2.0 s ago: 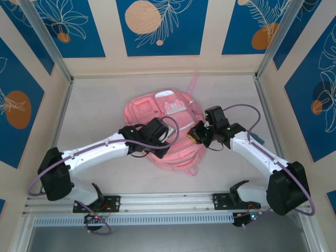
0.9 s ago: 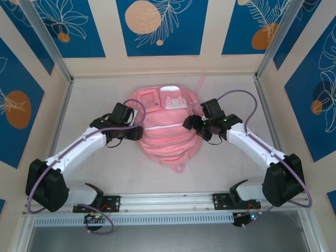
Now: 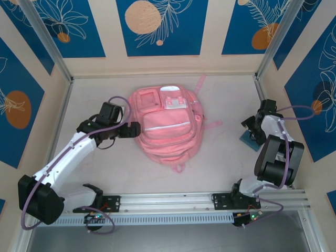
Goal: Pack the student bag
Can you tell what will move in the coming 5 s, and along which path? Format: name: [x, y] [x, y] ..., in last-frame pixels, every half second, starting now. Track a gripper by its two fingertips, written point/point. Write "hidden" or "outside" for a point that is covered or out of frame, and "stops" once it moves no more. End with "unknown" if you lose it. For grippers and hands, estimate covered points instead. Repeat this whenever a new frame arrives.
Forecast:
blue wallet: [252, 140] [251, 140] [229, 135] [218, 138] [215, 140] [218, 146] [216, 146] [216, 146] [215, 142] [216, 134] [216, 131]
robot's left gripper: [118, 130]/[137, 129] [119, 131]/[137, 130] [119, 131]/[138, 130] [119, 132]/[137, 131] [119, 132]/[138, 131] [120, 133]/[138, 131] [121, 133]/[139, 131] [122, 133]/[139, 131] [128, 129]/[145, 129] [160, 127]/[171, 135] [169, 131]/[176, 140]
robot's right gripper: [246, 127]/[256, 140] [242, 130]/[253, 141] [218, 128]/[231, 136] [208, 132]/[215, 135] [206, 139]/[207, 139] [211, 149]/[215, 151] [219, 146]/[224, 152] [219, 148]/[222, 154] [221, 147]/[222, 147] [223, 132]/[223, 132] [221, 134]/[222, 134]

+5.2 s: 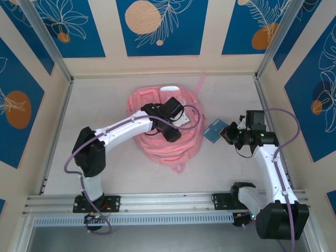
pink backpack: [166, 124] [166, 124] [166, 123] [166, 122] [161, 120] [160, 120] [161, 120] [161, 120] [159, 120] [153, 119] [147, 118]
blue wallet: [216, 131] [209, 130] [188, 133] [177, 124] [166, 119] hidden hidden hidden hidden hidden hidden
robot's left gripper: [171, 131]/[176, 137] [175, 128]/[176, 129] [176, 119]/[176, 119] [176, 118]/[176, 118] [172, 114]/[172, 115] [156, 110]/[165, 112] [140, 134]/[148, 138] [140, 135]/[146, 139] [144, 136]/[144, 136] [146, 141]/[146, 141] [151, 143]/[157, 147]
robot's right gripper: [221, 134]/[222, 134] [216, 133]/[217, 133] [194, 135]/[194, 135] [183, 127]/[183, 128] [168, 119]/[170, 121] [183, 134]/[189, 139] [179, 124]/[188, 128] [167, 130]/[177, 133] [162, 134]/[169, 137] [159, 132]/[160, 133] [160, 128]/[164, 130]

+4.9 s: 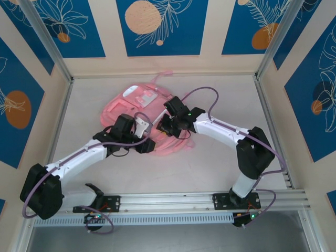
pink backpack: [147, 118] [147, 118] [147, 118] [146, 118] [155, 120] [170, 124] [174, 126] [173, 124] [175, 123] [172, 121] [172, 121]
robot's left gripper: [151, 143]/[155, 146] [133, 137]/[143, 137] [127, 134]/[136, 129] [136, 131]/[141, 126] [141, 130]/[141, 130] [144, 122]/[147, 121] [127, 127]/[136, 121] [140, 128]/[143, 125] [143, 126]/[143, 126] [139, 125]/[144, 122] [91, 121]/[109, 113]
robot's right gripper: [159, 129]/[162, 131] [161, 137]/[170, 138] [150, 144]/[158, 141] [152, 141]/[153, 141] [171, 135]/[172, 135] [173, 140]/[174, 140] [152, 139]/[152, 139] [152, 138]/[152, 138] [179, 144]/[180, 144] [189, 131]/[198, 131] [214, 112]/[234, 116]

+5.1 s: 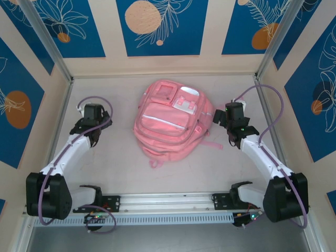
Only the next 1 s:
robot's left gripper: [85, 125]/[104, 117] [91, 127]/[109, 125] [99, 122]/[117, 123]
robot's right gripper: [220, 114]/[239, 119] [220, 122]/[238, 125] [213, 118]/[231, 118]

